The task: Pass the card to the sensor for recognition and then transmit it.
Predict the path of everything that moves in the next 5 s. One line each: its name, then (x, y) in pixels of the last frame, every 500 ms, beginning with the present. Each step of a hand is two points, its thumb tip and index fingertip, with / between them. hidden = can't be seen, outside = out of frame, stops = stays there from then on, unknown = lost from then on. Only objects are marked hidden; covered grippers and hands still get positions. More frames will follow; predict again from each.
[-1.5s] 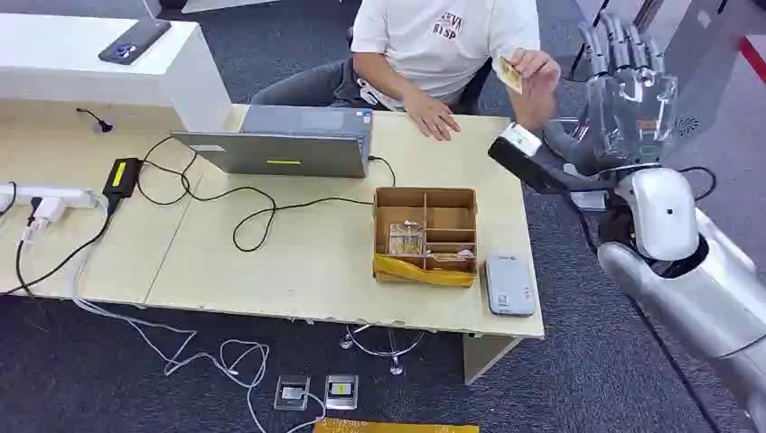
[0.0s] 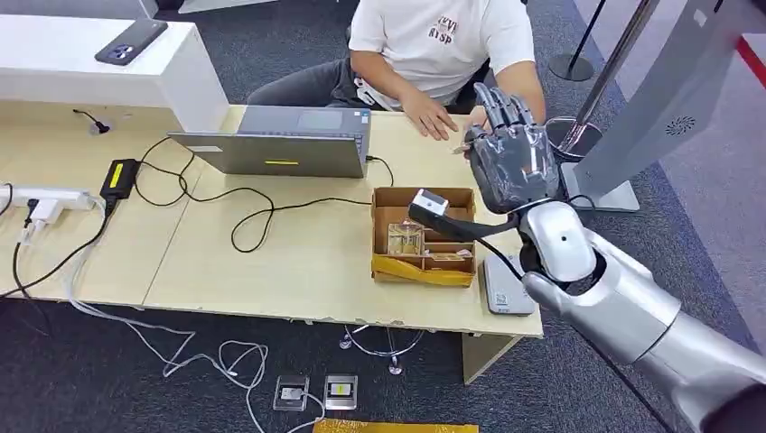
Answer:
yellow card: (476, 144) hidden hidden hidden (545, 259) (551, 281) (555, 288) (552, 286) (537, 264) (532, 263) (525, 270)
robot hand: (467, 134)/(478, 84) (478, 150)/(488, 113) (490, 166)/(499, 143) (507, 194)/(515, 177) (541, 262)/(549, 241) (546, 284)/(556, 263) (553, 291)/(563, 270) (549, 287)/(559, 267) (533, 264)/(540, 246) (526, 263)/(535, 245) (519, 268)/(529, 253)
human hand on the right: (468, 124)/(466, 144) (468, 142)/(464, 158) (467, 160)/(463, 172) (466, 172)/(461, 181) stops

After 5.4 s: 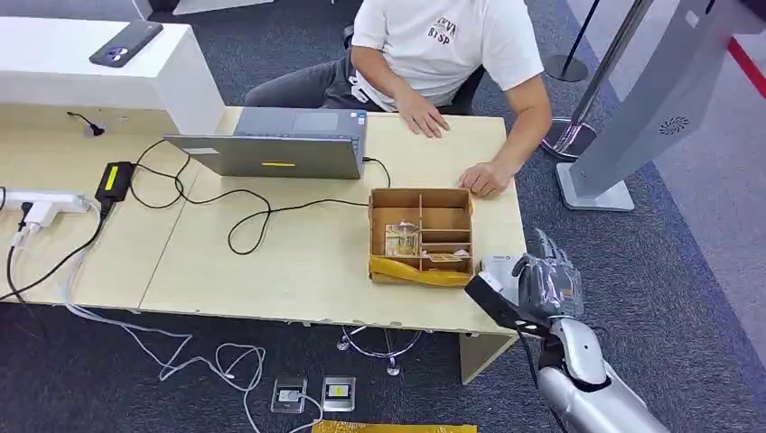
yellow card: (521, 276) (521, 276) (521, 276) (521, 276) (524, 267) (533, 223) (526, 198) (522, 178) (492, 164) (465, 157) (451, 155)
robot hand: (515, 274)/(524, 258) (515, 274)/(524, 258) (515, 274)/(524, 258) (515, 274)/(524, 258) (518, 265)/(527, 249) (529, 225)/(539, 205) (524, 193)/(535, 176) (520, 169)/(533, 154) (521, 167)/(541, 131) (506, 191)/(525, 141) (479, 225)/(489, 176)
human hand on the right: (463, 176)/(458, 185) (464, 176)/(460, 185) (464, 176)/(460, 185) (464, 176)/(460, 185) (464, 176)/(459, 185) (467, 177)/(463, 187) (487, 180)/(494, 196) (499, 175)/(506, 191) (477, 165)/(482, 176) (456, 165)/(462, 174) (447, 173)/(456, 181)

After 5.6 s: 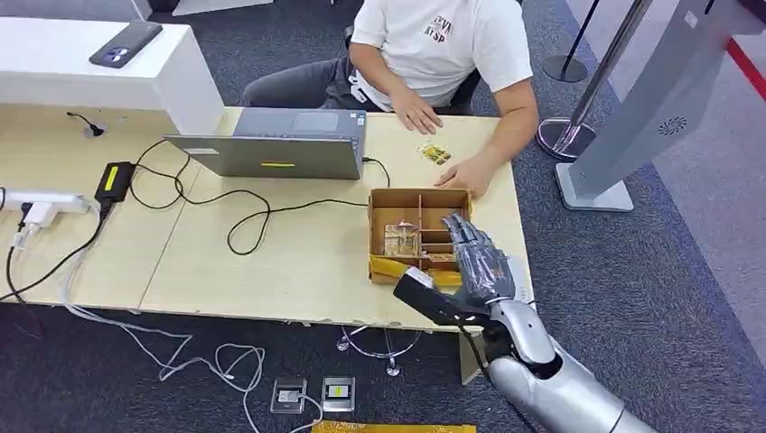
robot hand: (448, 266)/(445, 218) (449, 293)/(451, 238) (446, 299)/(461, 232) (442, 294)/(458, 228) (436, 288)/(449, 222) (437, 286)/(449, 225) (444, 277)/(453, 234) (451, 267)/(456, 242) (451, 261)/(455, 243) (448, 255)/(451, 239) (446, 246)/(450, 229)

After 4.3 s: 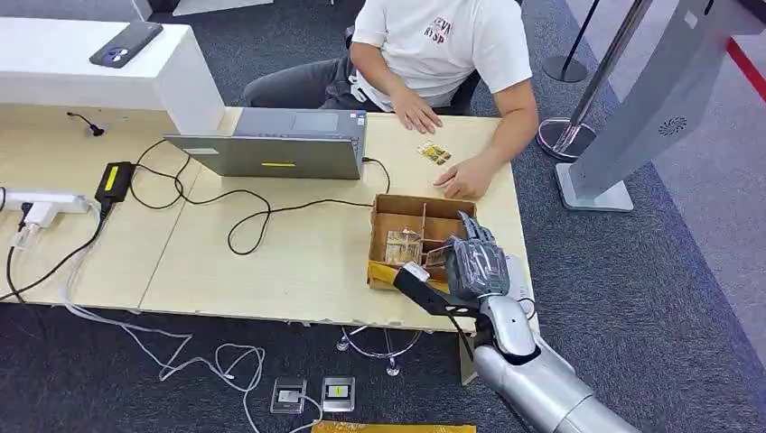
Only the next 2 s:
pinkish patterned card: (442, 256) (439, 249) (445, 239) (478, 159) (504, 96)
robot hand: (449, 258)/(452, 242) (446, 250)/(449, 234) (446, 239)/(452, 220) (478, 165)/(486, 144) (504, 105)/(512, 83)
human hand on the right: (434, 183)/(444, 195) (436, 183)/(444, 194) (436, 183)/(446, 191) (462, 140)/(474, 146) (482, 106)/(497, 109)

